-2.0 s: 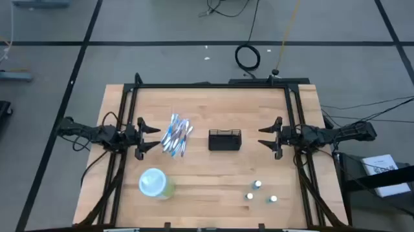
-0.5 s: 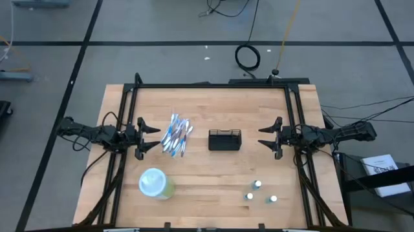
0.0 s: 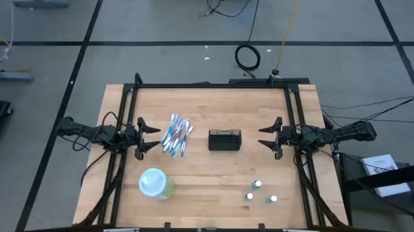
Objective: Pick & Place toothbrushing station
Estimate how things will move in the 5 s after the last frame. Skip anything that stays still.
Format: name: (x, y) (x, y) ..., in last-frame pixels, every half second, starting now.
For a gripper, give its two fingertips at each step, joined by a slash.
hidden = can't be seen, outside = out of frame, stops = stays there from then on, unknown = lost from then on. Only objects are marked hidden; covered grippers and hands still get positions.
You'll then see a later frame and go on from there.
robot's right gripper: (256, 142)/(257, 133) (256, 142)/(257, 133) (256, 142)/(257, 133) (256, 142)/(257, 133) (256, 142)/(257, 133) (256, 142)/(257, 133) (257, 142)/(257, 134) (261, 145)/(258, 139) (279, 178)/(271, 168) (267, 200)/(266, 189) (274, 197)/(279, 190)

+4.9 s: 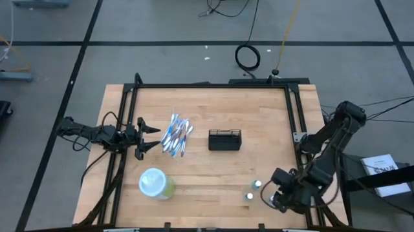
teal toothpaste tube with white cap: (271, 200) (270, 195) (270, 191) (270, 191) (270, 189) (270, 189) (270, 176) (265, 162) (245, 145) (234, 135) (234, 129)
robot's left gripper: (161, 131)/(160, 142) (161, 131)/(160, 142) (161, 131)/(160, 142) (161, 131)/(160, 142) (161, 131)/(160, 142) (161, 131)/(160, 142) (161, 131)/(160, 142) (161, 131)/(160, 142) (157, 124)/(157, 135) (172, 124)/(173, 133) (215, 115)/(220, 126)
robot's right gripper: (274, 198)/(279, 190) (276, 202)/(282, 194) (269, 192)/(276, 186) (270, 195)/(277, 190) (270, 185)/(277, 180) (272, 184)/(276, 181) (272, 181)/(275, 178) (263, 162)/(266, 158) (241, 146)/(243, 140) (231, 135)/(232, 129) (231, 131)/(233, 125)

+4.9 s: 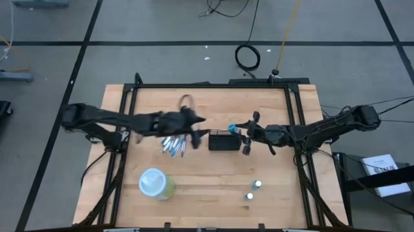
teal toothpaste tube with white cap: (234, 129) (235, 128) (235, 127) (234, 125) (229, 116) (222, 106) (213, 113) (210, 121) (211, 121) (212, 119) (212, 116)
robot's left gripper: (207, 118)/(212, 128) (227, 116)/(232, 127) (230, 115)/(234, 126) (234, 120)/(237, 127) (234, 117)/(235, 120) (225, 97)/(226, 100) (206, 104)/(206, 107) (209, 121)/(209, 124) (210, 119)/(210, 122) (213, 120)/(213, 124) (213, 120)/(213, 124)
robot's right gripper: (231, 131)/(233, 125) (233, 128)/(235, 122) (233, 127)/(235, 122) (233, 127)/(235, 122) (233, 127)/(236, 122) (244, 127)/(247, 120) (243, 125)/(246, 119) (225, 125)/(226, 117) (222, 127)/(222, 118) (220, 126)/(220, 119) (220, 127)/(220, 122)

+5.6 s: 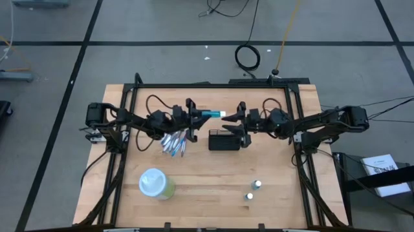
teal toothpaste tube with white cap: (213, 113) (216, 113) (217, 113) (218, 114) (220, 116) (221, 122) (222, 132) (221, 137) (219, 139) (223, 141) (224, 142)
robot's left gripper: (211, 111)/(211, 115) (214, 112)/(214, 115) (214, 110)/(214, 114) (214, 111)/(214, 116) (220, 118)/(219, 125) (221, 123)/(222, 129) (203, 102)/(207, 107) stops
robot's right gripper: (223, 124)/(222, 118) (224, 116)/(224, 109) (224, 114)/(224, 108) (223, 114)/(223, 110) (225, 116)/(225, 112) (223, 122)/(223, 117) (219, 133)/(219, 129) (218, 137)/(218, 133) (216, 141)/(215, 137) (220, 140)/(220, 136) (221, 142)/(221, 138)

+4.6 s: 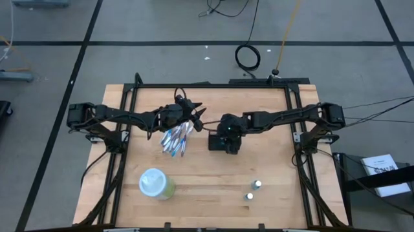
robot's left gripper: (202, 103)/(206, 108) (202, 104)/(206, 108) (202, 103)/(206, 108) (202, 104)/(206, 108) (175, 103)/(178, 109) (158, 110)/(160, 116) (160, 115)/(162, 120) stops
robot's right gripper: (221, 140)/(221, 137) (221, 142)/(221, 138) (222, 140)/(222, 133) (249, 168)/(248, 160) (264, 187)/(262, 179) (265, 188)/(264, 181) (261, 188)/(260, 181) (259, 191)/(257, 183) (258, 185)/(256, 178) stops

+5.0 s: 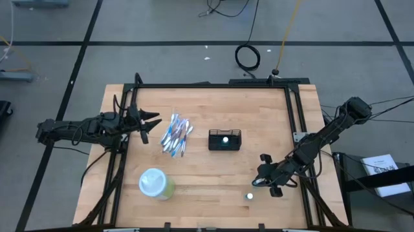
teal toothpaste tube with white cap: (257, 183) (248, 173) (232, 148) (223, 135) (223, 134) (222, 135) (222, 136) (222, 138) (222, 139) stops
robot's right gripper: (257, 184)/(256, 180) (249, 174)/(248, 170) (235, 148)/(234, 144) (224, 136)/(223, 132) (223, 134)/(222, 130) (223, 136)/(222, 133) (223, 138)/(222, 134) (222, 139)/(221, 135) (222, 140)/(221, 137) (220, 141)/(218, 137) (218, 142)/(217, 138)

